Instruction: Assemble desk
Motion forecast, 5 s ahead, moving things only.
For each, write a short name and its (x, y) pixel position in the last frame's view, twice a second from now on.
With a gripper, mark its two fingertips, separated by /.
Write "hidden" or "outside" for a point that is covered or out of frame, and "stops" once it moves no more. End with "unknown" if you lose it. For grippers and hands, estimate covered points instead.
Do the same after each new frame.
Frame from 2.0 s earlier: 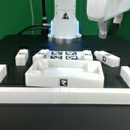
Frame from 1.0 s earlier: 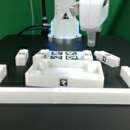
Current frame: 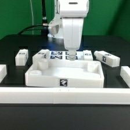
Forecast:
white square tabletop: (65, 73) (65, 73) (65, 73) (65, 74) (63, 75) (69, 76) (82, 78) (89, 79) (91, 80) stops
gripper: (72, 59)/(72, 51) (70, 61)/(70, 54) (59, 70)/(61, 62) (58, 69)/(59, 65) (58, 67)/(59, 67) (59, 67)/(59, 67) (70, 70)/(70, 70) (78, 73)/(78, 72) (78, 75)/(77, 71) (77, 70)/(78, 62) (92, 58)/(98, 52)

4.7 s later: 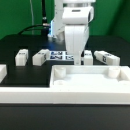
white tagged desk leg: (108, 59) (108, 59) (108, 59) (108, 59) (108, 59) (108, 59) (108, 59) (108, 59) (108, 59) (108, 58) (109, 56)
gripper: (78, 64)/(81, 57) (95, 58)/(100, 53) (92, 58)/(103, 53) (109, 56)/(125, 53) (111, 57)/(127, 53) (108, 54)/(125, 52) (107, 55)/(123, 53) (104, 57)/(120, 55) (107, 63)/(122, 60) (111, 62)/(119, 61) (112, 61)/(119, 60)

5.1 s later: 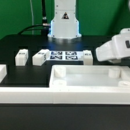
white tagged desk leg: (109, 55) (110, 46) (112, 42) (116, 42) (119, 42) (121, 38) (124, 37) (126, 37) (128, 45) (129, 51) (129, 56)
gripper: (112, 59)/(119, 58) (112, 49)/(120, 48) (114, 43)/(122, 42) (116, 40)/(125, 39) (121, 28)/outside (122, 26)/outside (124, 23)/outside (127, 23)/outside (127, 30)/outside (129, 35)/outside (129, 38)/outside

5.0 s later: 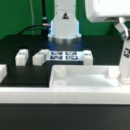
white tagged desk leg: (129, 56) (129, 58) (129, 60) (128, 62) (127, 64) stops
gripper: (129, 38)/outside outside (129, 43)/outside (129, 47)/outside (128, 47)/outside (123, 44)/outside (124, 37)/outside (122, 42)/outside (121, 47)/outside (118, 49)/outside (124, 48)/outside

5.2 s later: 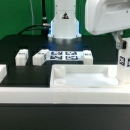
gripper: (124, 48)/outside (122, 48)/outside (124, 47)/outside (126, 46)/outside (119, 46)/outside (118, 49)/outside (122, 51)/outside (127, 50)/outside (125, 50)/outside (123, 50)/outside (121, 49)/outside

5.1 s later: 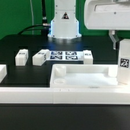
gripper: (121, 49)/outside (119, 48)/outside (116, 48)/outside (117, 50)/outside (120, 51)/outside (124, 52)/outside (125, 52)/outside (123, 51)/outside (123, 51)/outside (124, 50)/outside (116, 50)/outside

